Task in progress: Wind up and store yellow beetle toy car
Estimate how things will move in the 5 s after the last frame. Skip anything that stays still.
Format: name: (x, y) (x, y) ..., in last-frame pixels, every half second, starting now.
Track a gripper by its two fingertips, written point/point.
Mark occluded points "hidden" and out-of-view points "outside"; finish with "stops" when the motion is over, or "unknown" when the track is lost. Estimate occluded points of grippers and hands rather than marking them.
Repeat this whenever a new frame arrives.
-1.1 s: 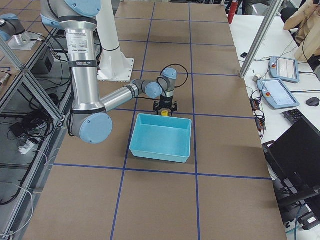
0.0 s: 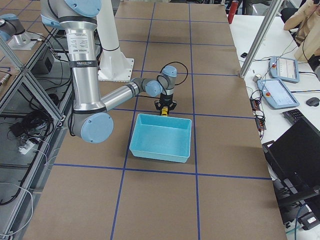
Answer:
yellow beetle toy car: (165, 113) (165, 110) (165, 108) (163, 129) (162, 138) (161, 141) (160, 142) stops
robot's right gripper: (161, 112)/(167, 112) (166, 94)/(173, 94) (162, 106)/(169, 107) (159, 131)/(167, 131) (157, 142)/(164, 143) (157, 141)/(164, 142) (156, 139)/(163, 140) (156, 139)/(162, 140) (155, 138)/(164, 139) (154, 132)/(168, 134) (161, 131)/(177, 136)

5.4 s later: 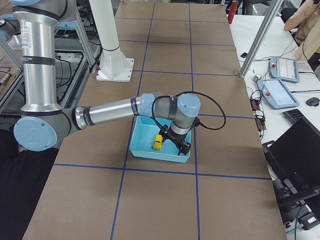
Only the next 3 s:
robot's right gripper: (164, 141)/(179, 153) (164, 153)/(169, 172) (164, 165)/(164, 185) (168, 174)/(168, 194) (173, 166)/(172, 185) (173, 162)/(173, 181) (174, 160)/(174, 179)

